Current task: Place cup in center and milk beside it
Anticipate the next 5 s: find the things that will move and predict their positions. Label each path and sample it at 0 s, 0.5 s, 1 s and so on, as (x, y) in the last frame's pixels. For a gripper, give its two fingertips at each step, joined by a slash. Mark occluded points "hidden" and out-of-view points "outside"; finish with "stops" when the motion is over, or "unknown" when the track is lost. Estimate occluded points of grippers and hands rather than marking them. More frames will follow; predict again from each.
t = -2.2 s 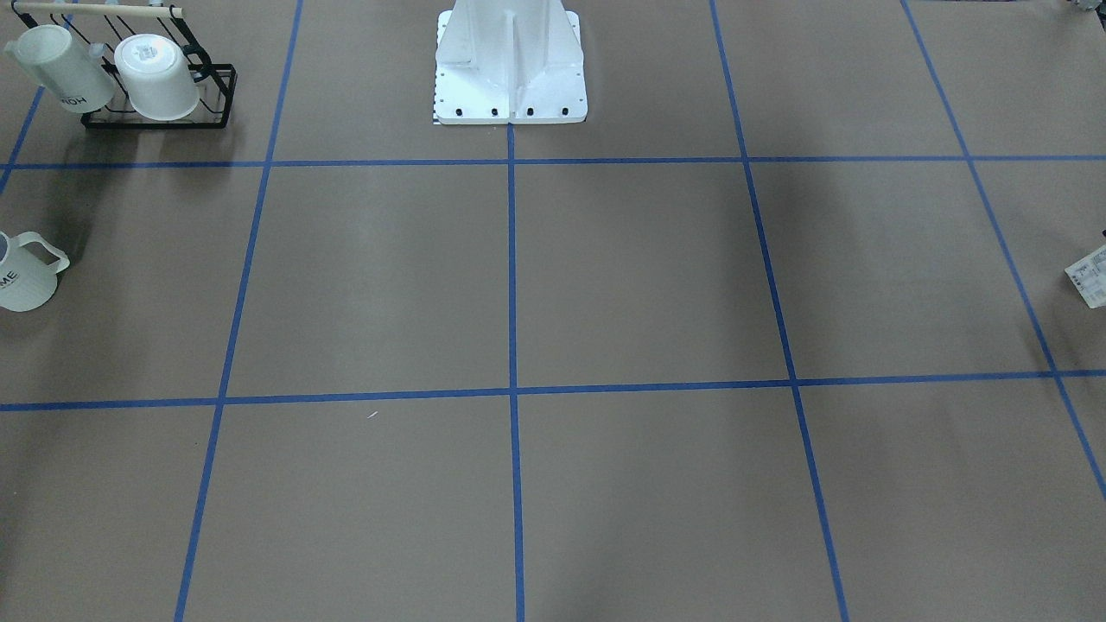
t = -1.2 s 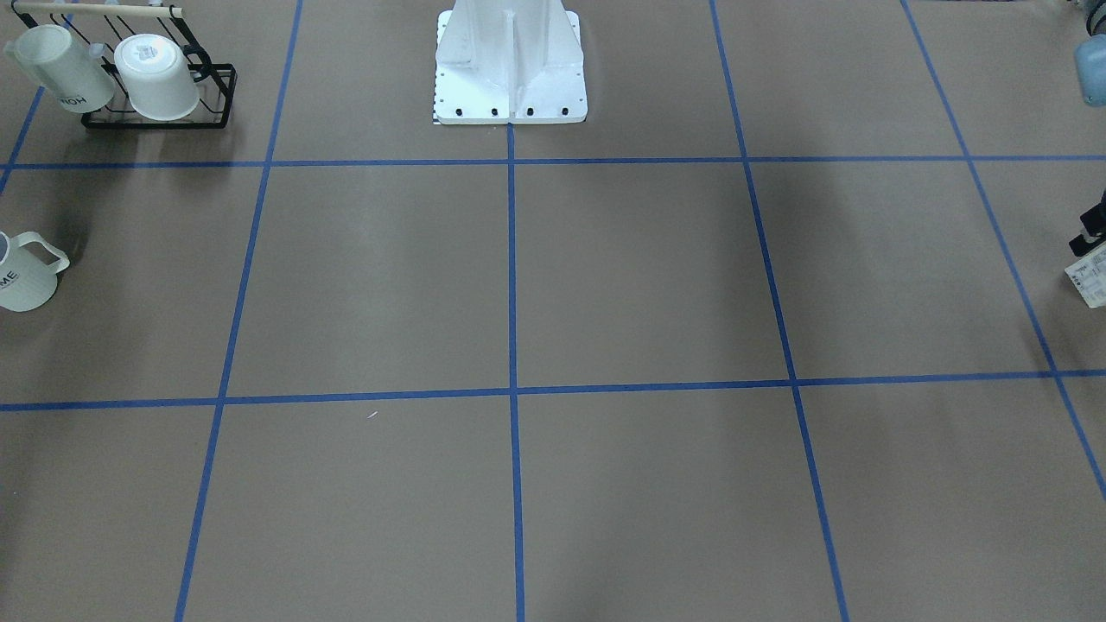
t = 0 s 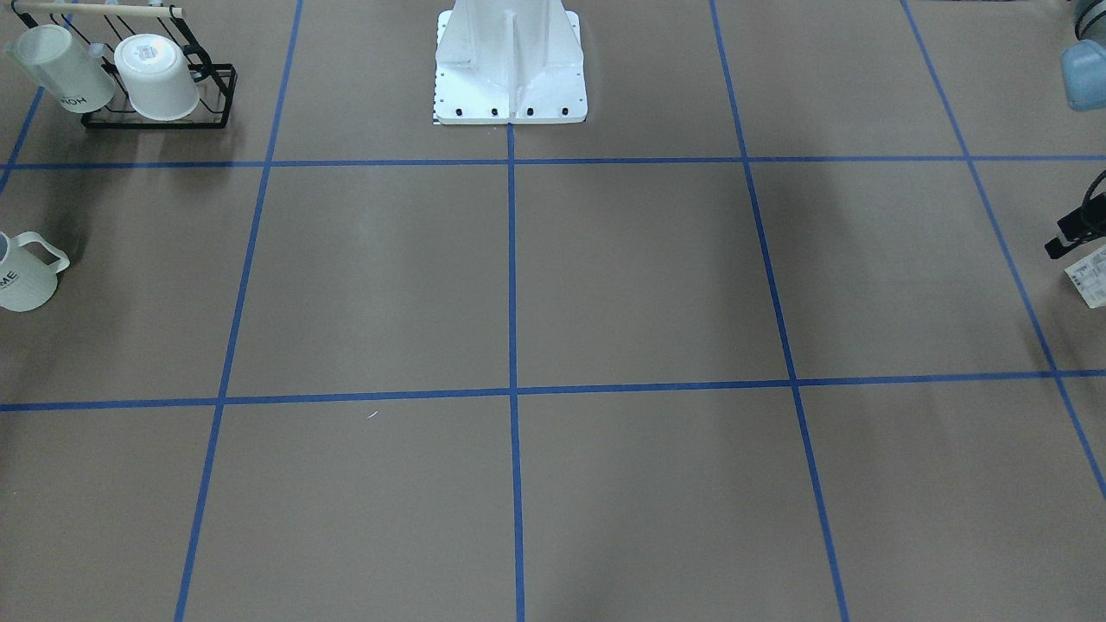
white mug with dark interior: (22, 273) (22, 273) (37, 281) (59, 295) (177, 319) (417, 357) (462, 371) (508, 386) (515, 394) stops
robot's left gripper: (1095, 258)/(1038, 260) (1094, 258)/(1038, 260) (1094, 259)/(1037, 261) (1094, 259)/(1038, 261) (1095, 260)/(1038, 261) (1095, 259)/(1039, 260) (1095, 260)/(1039, 261) (1095, 260)/(1039, 261) outside/(1051, 254) outside outside
robot's right gripper: outside outside outside outside (139, 330)/(135, 331) (377, 361)/(374, 362) (471, 378)/(468, 379) (484, 391)/(480, 392) (508, 387)/(465, 397) (467, 395)/(393, 408) (387, 382)/(315, 393)

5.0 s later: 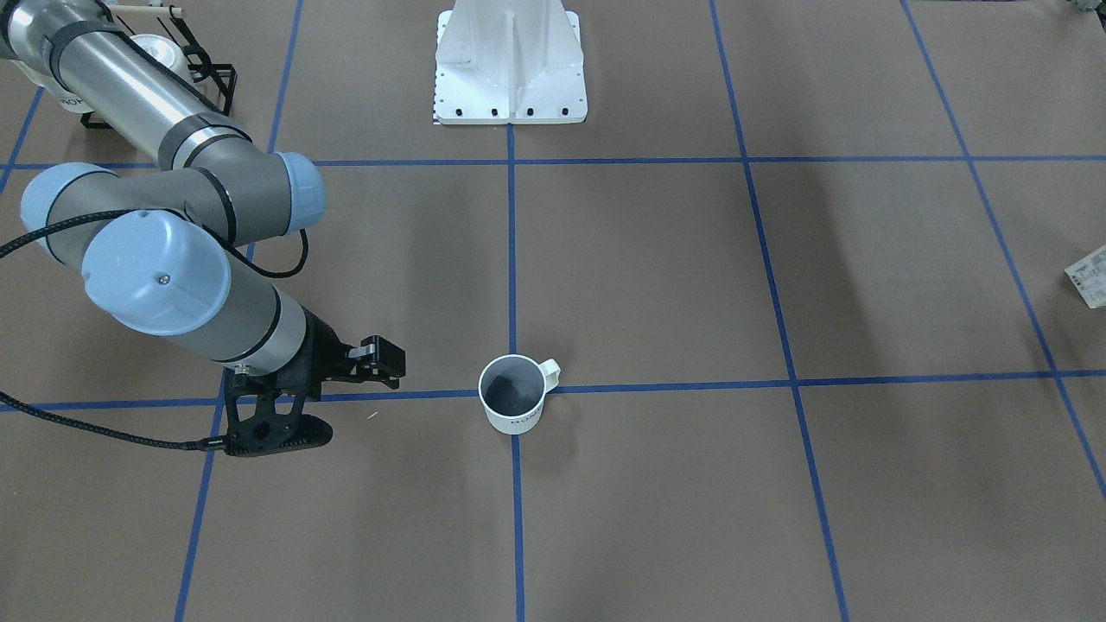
blue and white milk carton: (1097, 273) (1097, 273) (1097, 273) (1097, 273) (1097, 273) (1097, 273) (1097, 273) (1097, 273) (1097, 273) (1081, 277) (995, 298)
robot's right gripper: (392, 382)/(320, 394) (283, 372)/(210, 379) (218, 344)/(143, 350) (208, 343)/(133, 348) (204, 343)/(129, 348) (203, 343)/(128, 347) (202, 342)/(127, 346) (203, 342)/(128, 346) (203, 341)/(128, 345) (199, 341)/(125, 345) (173, 333)/(96, 336)

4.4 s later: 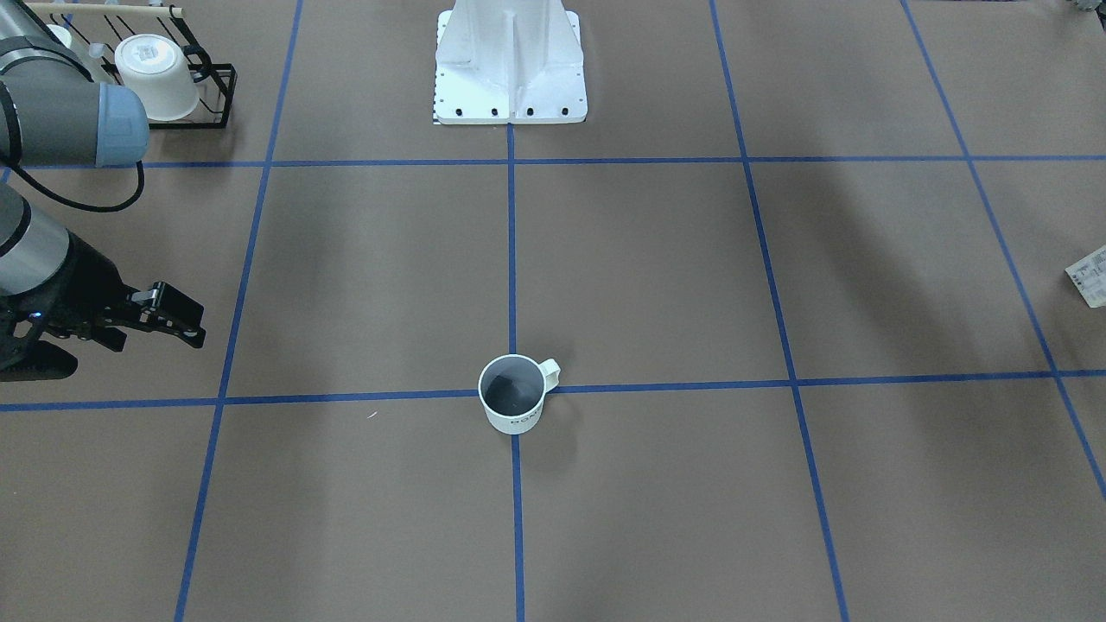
blue and white milk carton: (1097, 273) (1011, 294) (925, 315) (839, 336) (714, 375) (592, 413) stops
robot's left gripper: outside outside (1104, 324)/(1074, 328) (886, 324)/(845, 327) (680, 356)/(636, 358) (617, 398)/(573, 398) (607, 397)/(564, 398) (627, 393)/(552, 393) (751, 329)/(677, 325) (967, 274)/(893, 264) outside/(1045, 238)
robot's right gripper: (200, 341)/(125, 345) (186, 338)/(110, 342) (86, 301)/(6, 299) (41, 285)/outside (27, 275)/outside (25, 271)/outside (25, 270)/outside (27, 271)/outside (26, 272)/outside outside outside

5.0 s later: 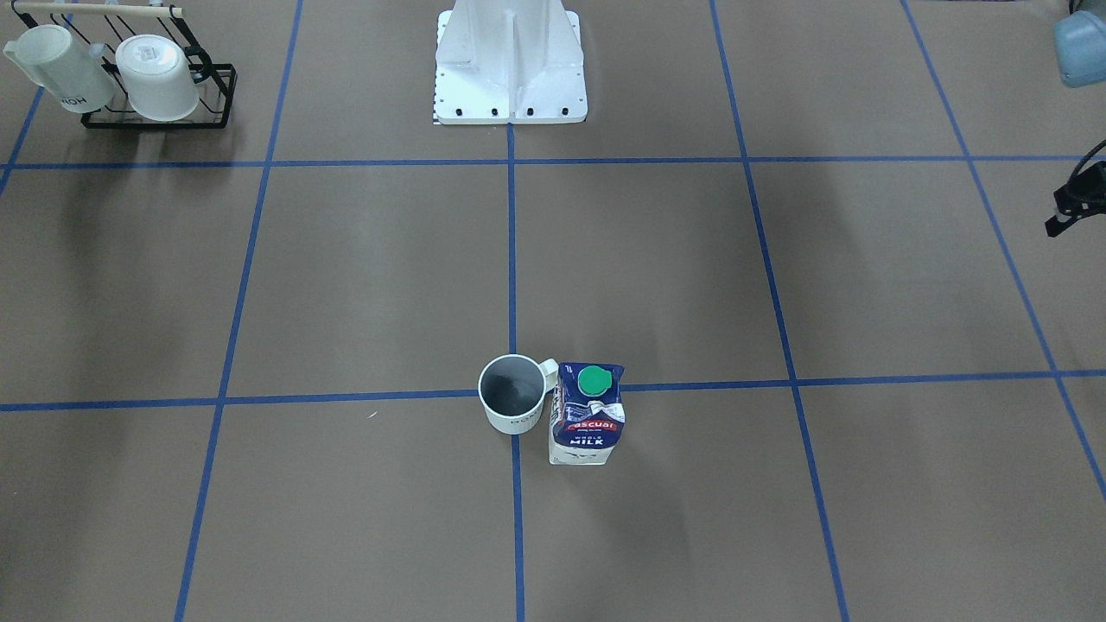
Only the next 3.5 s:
robot's left gripper: (1104, 251)/(1038, 239) outside/(1074, 230) outside/(1076, 223) outside/(1085, 221) outside/(1067, 223) outside/(1053, 216) stops

